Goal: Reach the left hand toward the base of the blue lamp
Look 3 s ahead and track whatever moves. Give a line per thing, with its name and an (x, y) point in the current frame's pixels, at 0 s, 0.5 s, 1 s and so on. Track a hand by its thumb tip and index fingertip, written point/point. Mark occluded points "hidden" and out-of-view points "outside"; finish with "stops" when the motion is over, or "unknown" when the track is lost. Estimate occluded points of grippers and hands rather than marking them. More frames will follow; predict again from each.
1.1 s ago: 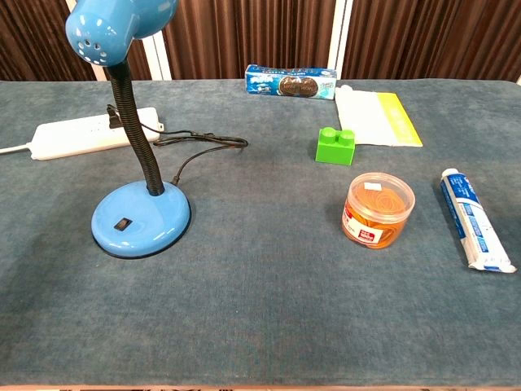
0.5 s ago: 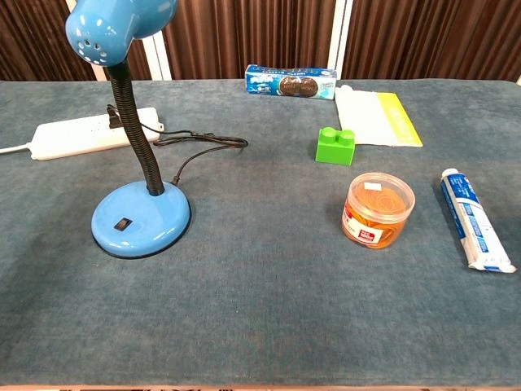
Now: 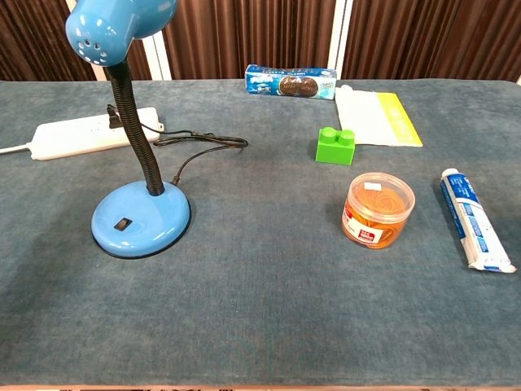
left five-fingered robot hand: outside outside (27, 238)/(83, 186) (56, 252)/(108, 205) (71, 260)/(122, 214) (75, 267)/(126, 221) (76, 269)/(127, 222)

